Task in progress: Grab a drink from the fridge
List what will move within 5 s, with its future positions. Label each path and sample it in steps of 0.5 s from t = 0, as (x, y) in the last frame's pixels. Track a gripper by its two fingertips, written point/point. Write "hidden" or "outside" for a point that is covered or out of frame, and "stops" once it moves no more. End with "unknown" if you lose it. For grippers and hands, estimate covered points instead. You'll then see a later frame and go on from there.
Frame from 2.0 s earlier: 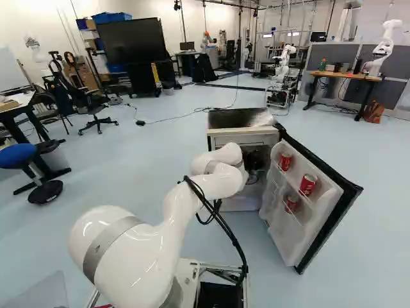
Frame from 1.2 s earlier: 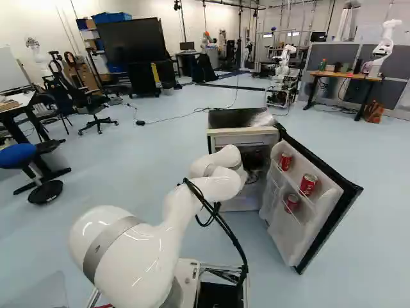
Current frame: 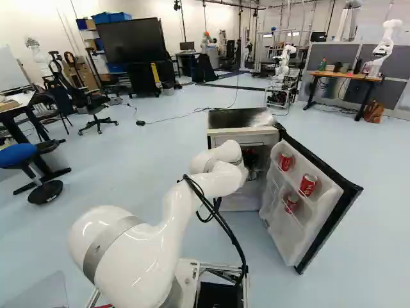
red soda can: (252, 157) (251, 158) (250, 160) (250, 162) (249, 163) (247, 164) (246, 163) (243, 162) (240, 160) (239, 155) (238, 149)
robot's right gripper: (252, 150)/(257, 151) (251, 151)/(257, 152) (250, 154)/(256, 156) (249, 158)/(255, 160) (248, 163)/(254, 164) (246, 164)/(253, 166) (245, 165)/(251, 167) (242, 165)/(249, 167) (240, 162)/(247, 165) (238, 154)/(246, 156) (238, 148)/(246, 150)

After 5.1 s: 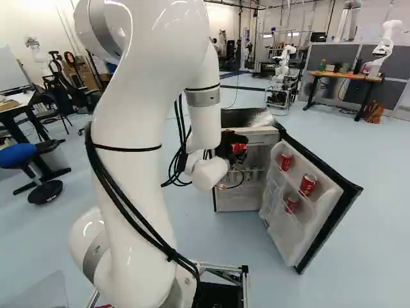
red soda can: (238, 148) (238, 141) (237, 133) (235, 125) (234, 119) (232, 116) stops
robot's right gripper: (238, 147)/(247, 149) (239, 140)/(247, 142) (238, 132)/(246, 134) (235, 122)/(244, 123) (233, 116)/(241, 117) (231, 113)/(239, 114) (229, 112)/(236, 112) (228, 113)/(235, 113) (223, 113)/(239, 114) (220, 113)/(242, 114) (225, 109)/(248, 111)

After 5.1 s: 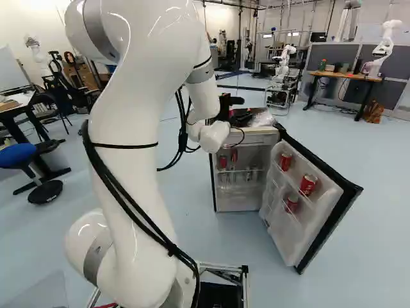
robot's right gripper: (226, 108)/(250, 110) (236, 102)/(262, 104) (247, 96)/(274, 99) (262, 95)/(290, 99) (274, 100)/(303, 107) (284, 109)/(313, 117) (292, 117)/(322, 127) (298, 124)/(329, 136) (303, 130)/(335, 143) (305, 139)/(335, 154) (310, 143)/(340, 159)

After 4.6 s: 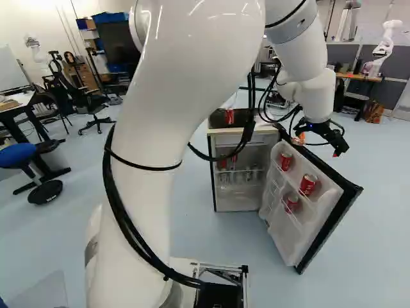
black mini fridge door: (304, 198) (304, 198) (304, 198) (304, 198) (303, 198) (299, 199) (295, 200) (285, 199) (272, 197) (259, 194) (254, 191)
robot's right gripper: (305, 141)/(335, 156) (312, 142)/(342, 158) (319, 143)/(349, 159) (320, 152)/(349, 169) (323, 156)/(352, 174) (320, 162)/(348, 180) (311, 168)/(338, 187) (302, 172)/(329, 193) (298, 173)/(326, 194) (294, 176)/(321, 197) (292, 180)/(321, 200)

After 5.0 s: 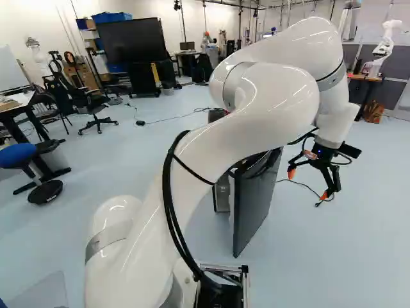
black mini fridge door: (254, 191) (252, 187) (251, 185) (251, 185) (251, 185) (251, 185) (251, 185) (251, 185) (249, 183) (247, 179) (246, 175)
robot's right gripper: (292, 180)/(321, 200) (291, 183)/(322, 201) (289, 186)/(323, 201) (288, 194)/(324, 205) (286, 193)/(323, 201) (279, 186)/(313, 190) (269, 178)/(302, 181) (259, 175)/(290, 176) (248, 173)/(277, 173) (237, 165)/(265, 163) (228, 160)/(254, 155)

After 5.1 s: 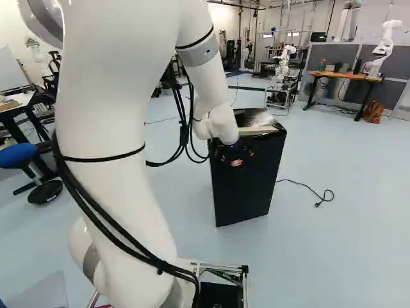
robot's right gripper: (226, 159)/(252, 154) (222, 157)/(247, 151) (222, 155)/(246, 150) (222, 154)/(245, 148) (221, 152)/(244, 146) (220, 149)/(243, 144) (220, 148)/(243, 142) (220, 147)/(242, 142) (218, 150)/(241, 144) (214, 146)/(238, 141) (213, 135)/(237, 131)

